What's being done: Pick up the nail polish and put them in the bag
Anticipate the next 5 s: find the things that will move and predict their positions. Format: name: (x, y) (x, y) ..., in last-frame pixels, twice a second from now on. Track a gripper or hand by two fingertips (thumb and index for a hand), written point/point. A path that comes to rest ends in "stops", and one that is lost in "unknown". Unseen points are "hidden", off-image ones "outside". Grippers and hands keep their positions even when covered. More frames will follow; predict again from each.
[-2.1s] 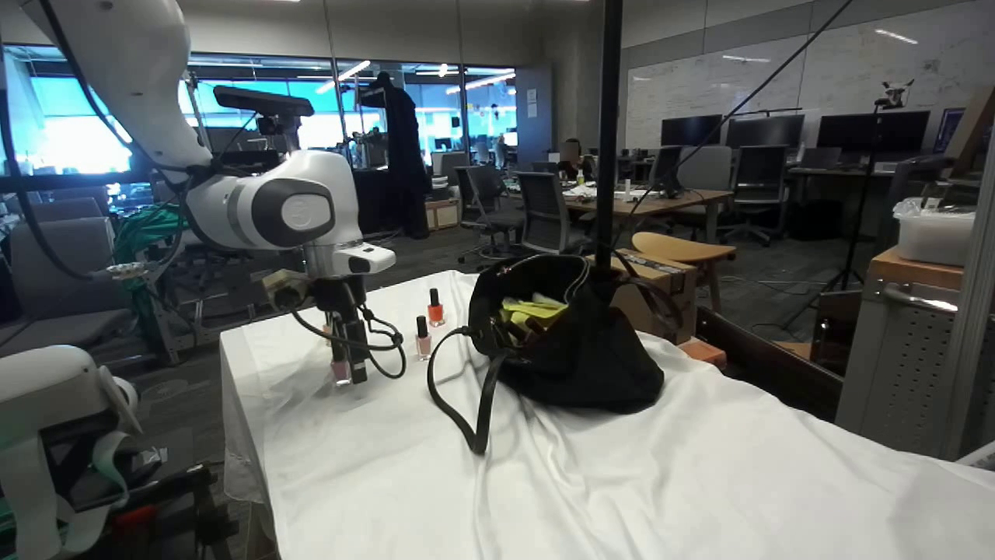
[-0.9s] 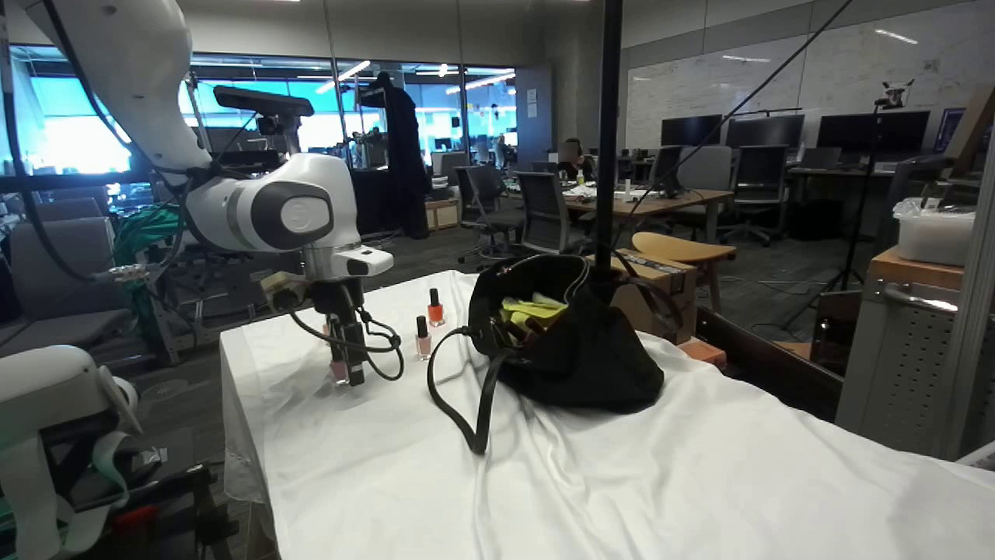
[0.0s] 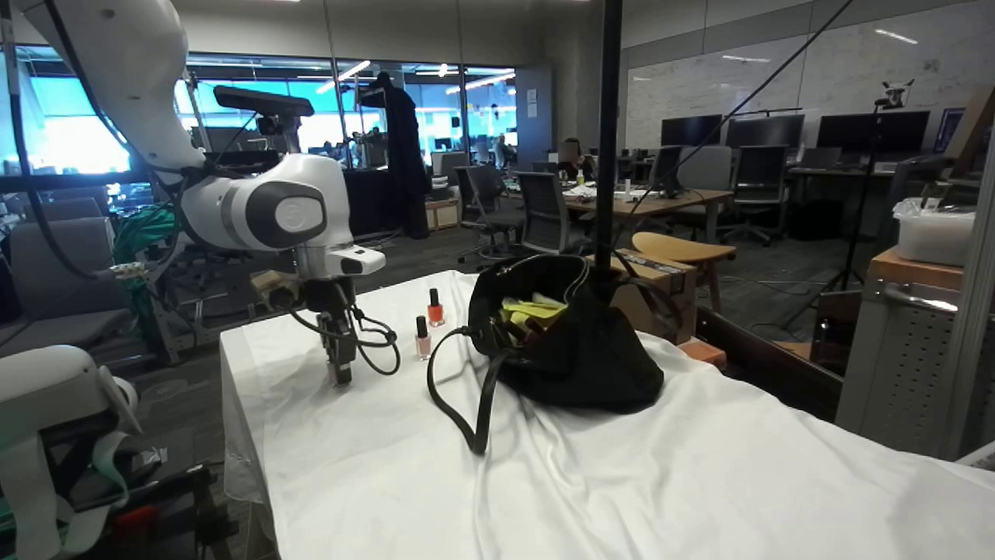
mauve nail polish bottle: (339, 362) (370, 340) (401, 318) (439, 297) (504, 278) (550, 306) hidden hidden hidden hidden hidden
human hand: outside outside outside (8, 127)/(15, 135) (34, 142)/(51, 151) (37, 140)/(51, 151) outside outside outside outside outside
gripper: (346, 380)/(339, 373) (353, 381)/(343, 376) (398, 343)/(387, 342) (456, 298)/(443, 301) (529, 283)/(515, 290) (587, 304)/(564, 314) (590, 301)/(554, 314) (527, 307)/(495, 313) (457, 309)/(429, 312) (402, 318)/(376, 316) (377, 318)/(353, 313)

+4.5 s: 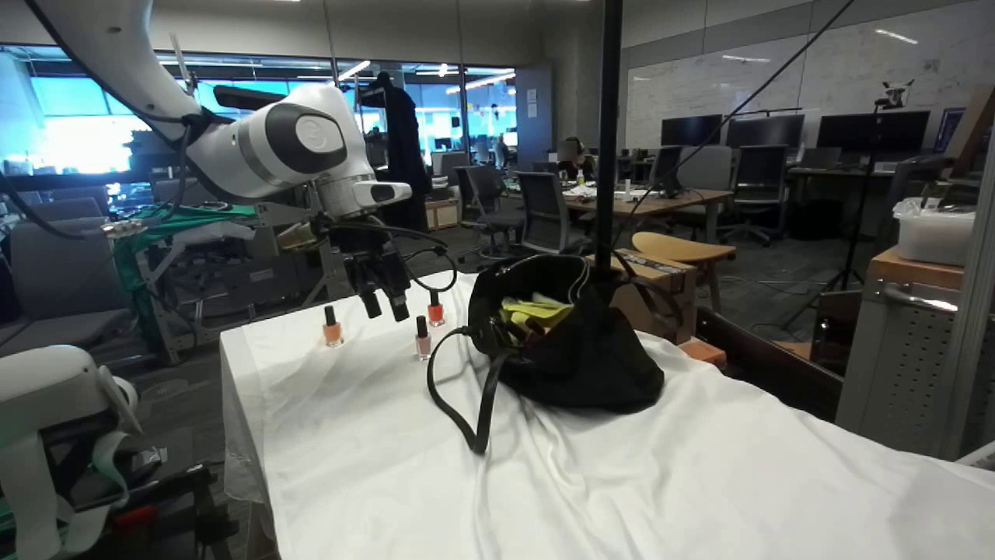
human hand: outside outside (22, 129)/(37, 137) (28, 136)/(44, 144) (31, 144)/(48, 151) (34, 153)/(51, 161) (34, 160)/(53, 168) (33, 160)/(50, 168) (23, 147)/(36, 155) (12, 133)/(21, 140) (2, 118)/(6, 126)
gripper: (405, 317)/(379, 316) (378, 318)/(353, 312) (387, 319)/(362, 311) (408, 319)/(385, 309) (424, 328)/(401, 317) (429, 342)/(405, 330) (433, 351)/(408, 338) (436, 352)/(410, 339) (432, 354)/(412, 344) stops

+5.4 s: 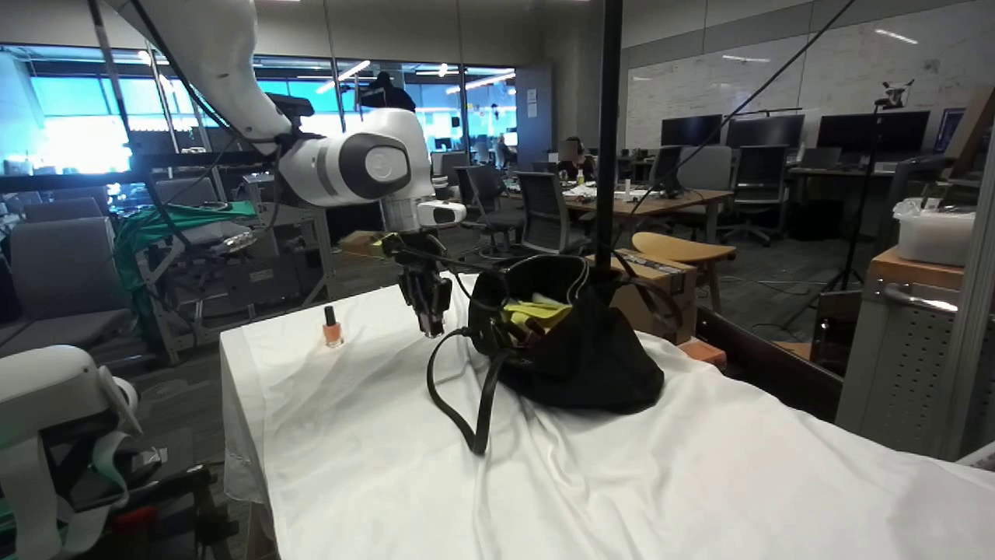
pale pink nail polish bottle: (428, 316) (463, 282) (499, 271) (506, 301) (514, 330) stops
human hand: outside outside (25, 117)/(42, 126) outside outside outside outside outside (25, 114)/(43, 123) (47, 119)/(65, 125) (75, 130)/(92, 135)
gripper: (439, 332)/(427, 328) (473, 295)/(460, 293) (514, 279)/(500, 277) (533, 287)/(513, 284) (532, 281)/(501, 279) (506, 285)/(479, 287) (449, 290)/(424, 294) (401, 295)/(377, 297) (374, 299)/(349, 300) (387, 296)/(361, 296) (414, 292)/(386, 290)

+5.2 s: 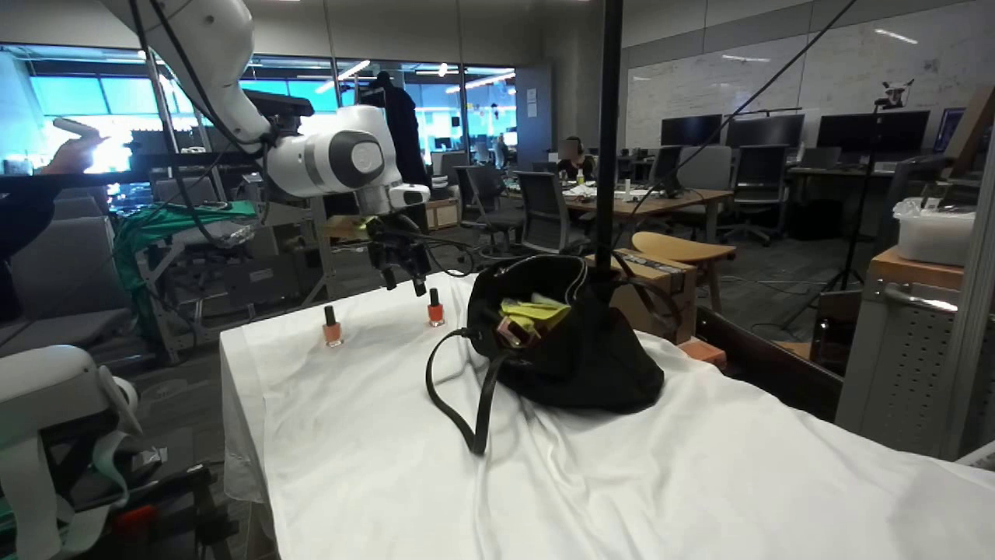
red nail polish bottle: (435, 308) (435, 308) (435, 308) (434, 308) (432, 308) (431, 308) (431, 308) (433, 307) (438, 298) (446, 276) (463, 249)
human hand: (84, 137)/(101, 142) (99, 149)/(115, 156) (96, 174)/(112, 182) (94, 176)/(110, 184) (92, 178)/(108, 187) (90, 179)/(107, 188) (90, 178)/(107, 188) (87, 164)/(103, 172) (68, 131)/(85, 139) (35, 97)/(54, 107) (11, 78)/(26, 87)
gripper: (422, 293)/(393, 288) (433, 301)/(405, 292) (448, 308)/(421, 299) (456, 318)/(429, 308) (455, 318)/(427, 310) (447, 319)/(417, 314) (446, 320)/(418, 316) (443, 322)/(430, 320) (449, 318)/(435, 316) (458, 288)/(444, 287) (478, 262)/(464, 262)

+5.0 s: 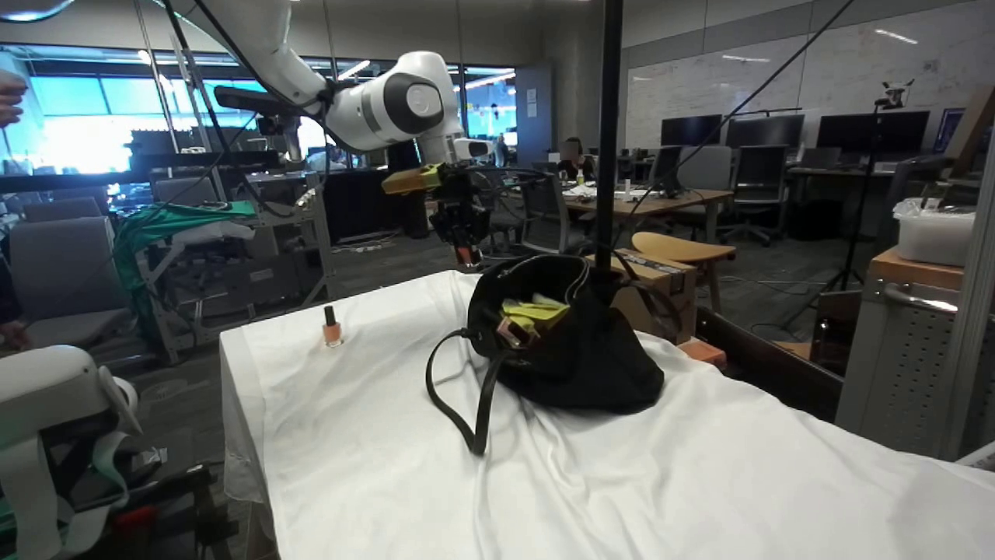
red nail polish bottle: (463, 249) (505, 245) (532, 250) hidden hidden hidden hidden hidden hidden hidden hidden
human hand: (11, 78)/(26, 87) (7, 87)/(22, 96) (14, 98)/(31, 107) (16, 96)/(31, 106) outside outside outside outside outside outside outside
gripper: (478, 262)/(464, 262) (523, 257)/(507, 257) (556, 269)/(539, 268) (569, 272)/(534, 270) (563, 270)/(526, 270) (527, 280)/(494, 281) (461, 303)/(434, 303) (406, 320)/(381, 320) (372, 327)/(345, 328) (338, 331)/(308, 328) (325, 327)/(292, 321)

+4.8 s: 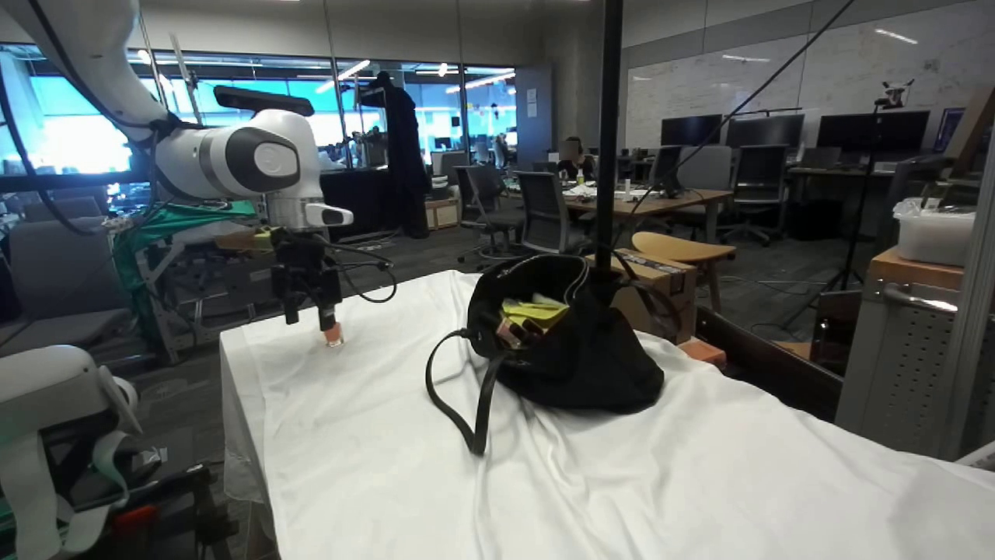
human hand: outside (5, 131)/(17, 140) (17, 128)/(32, 137) (25, 130)/(43, 136) (29, 136)/(48, 141) (28, 142)/(47, 146) (27, 144)/(45, 147) (26, 148)/(45, 152) (23, 151)/(39, 157) (17, 150)/(33, 157) (14, 146)/(30, 152)
gripper: (328, 328)/(295, 323) (324, 328)/(290, 322) (331, 327)/(297, 321) (338, 323)/(303, 315) (343, 324)/(309, 316) (346, 331)/(311, 322) (347, 337)/(312, 328) (352, 339)/(317, 329) (354, 339)/(319, 329) (349, 341)/(324, 334) (346, 342)/(330, 337)

